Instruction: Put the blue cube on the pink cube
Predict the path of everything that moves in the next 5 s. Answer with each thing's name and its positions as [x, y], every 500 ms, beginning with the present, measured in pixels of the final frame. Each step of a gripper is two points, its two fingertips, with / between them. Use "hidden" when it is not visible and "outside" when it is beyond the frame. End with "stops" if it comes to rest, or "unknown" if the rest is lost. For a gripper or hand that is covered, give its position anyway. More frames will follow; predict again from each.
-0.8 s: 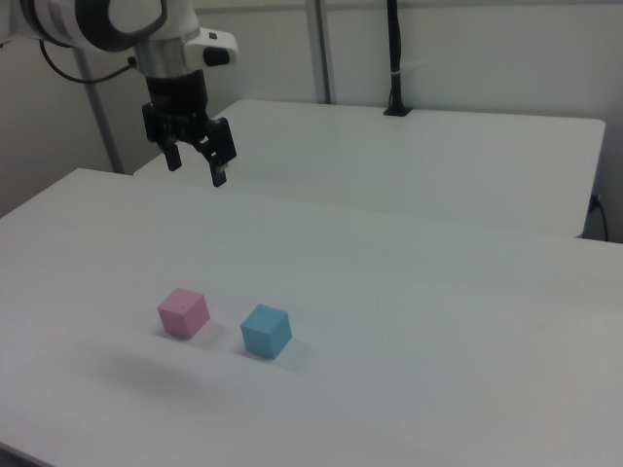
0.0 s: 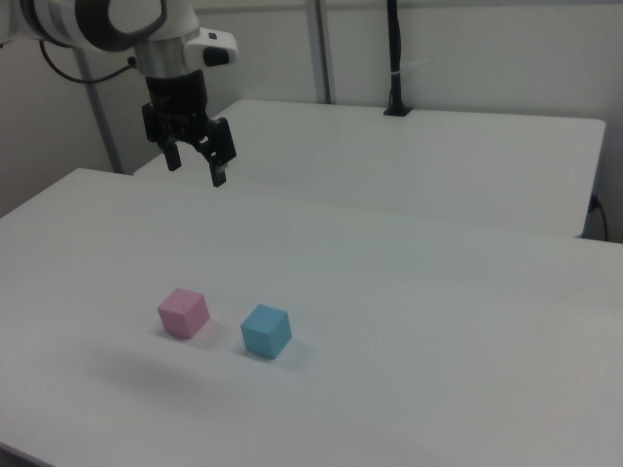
blue cube: [266, 331] [266, 331] [266, 331] [266, 331] [265, 331] [261, 329] [255, 326] [210, 305] [165, 285] [168, 287] [171, 289]
gripper: [219, 184]/[178, 170] [219, 184]/[177, 171] [227, 197]/[181, 190] [273, 267]/[227, 259] [283, 310]/[240, 301] [283, 329]/[245, 318] [270, 323]/[243, 316] [204, 282]/[180, 276] [181, 284]/[158, 277] [183, 286]/[160, 279] [190, 272]/[159, 260]

